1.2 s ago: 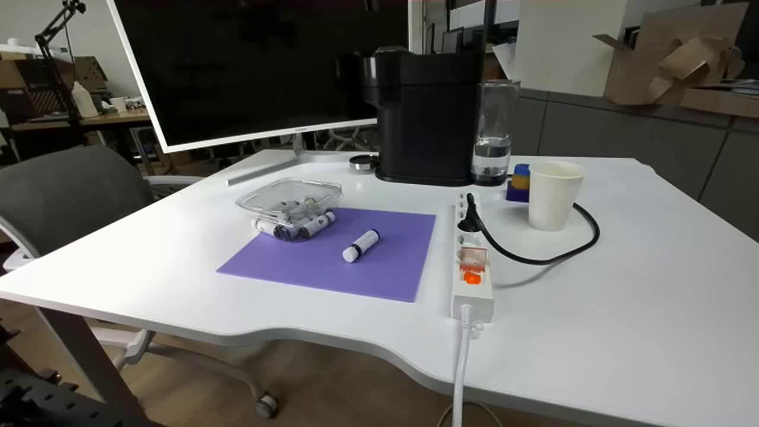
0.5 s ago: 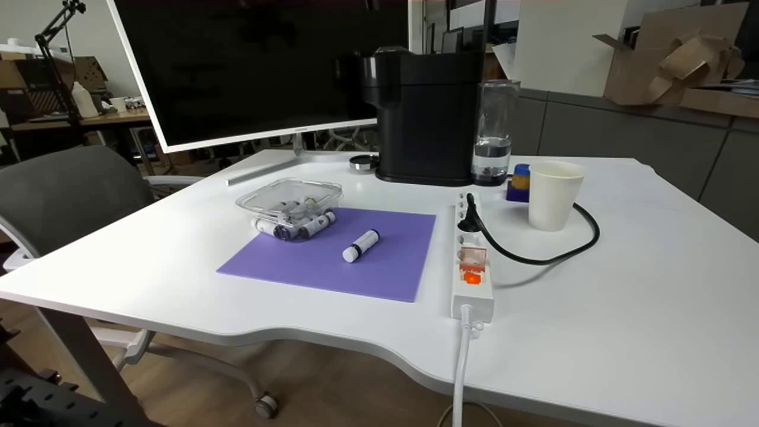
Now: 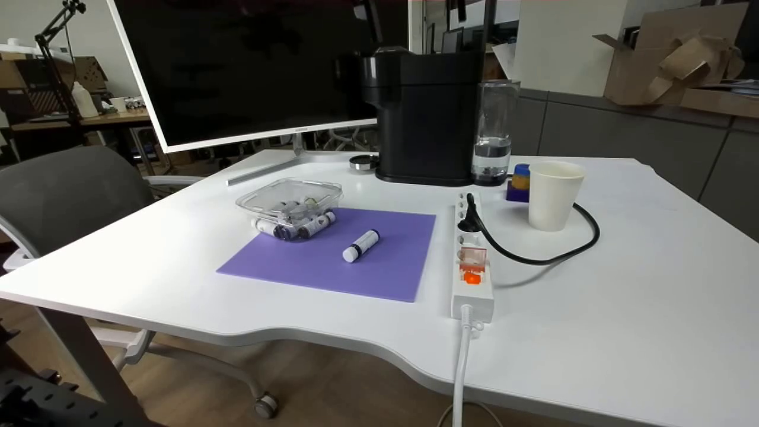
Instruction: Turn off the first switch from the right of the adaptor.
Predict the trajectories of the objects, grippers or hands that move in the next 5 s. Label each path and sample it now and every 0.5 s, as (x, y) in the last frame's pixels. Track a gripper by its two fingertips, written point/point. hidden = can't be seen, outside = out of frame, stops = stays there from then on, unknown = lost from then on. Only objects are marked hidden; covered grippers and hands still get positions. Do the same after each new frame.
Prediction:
black robot gripper: (379, 40)/(463, 21) (388, 127)/(473, 117) (415, 199)/(458, 199) (433, 230)/(459, 230) (449, 254)/(464, 254) (462, 273)/(468, 273) (466, 276)/(472, 276) (466, 278)/(472, 278) (465, 279)/(471, 279) (452, 253)/(468, 252) (429, 203)/(465, 200)

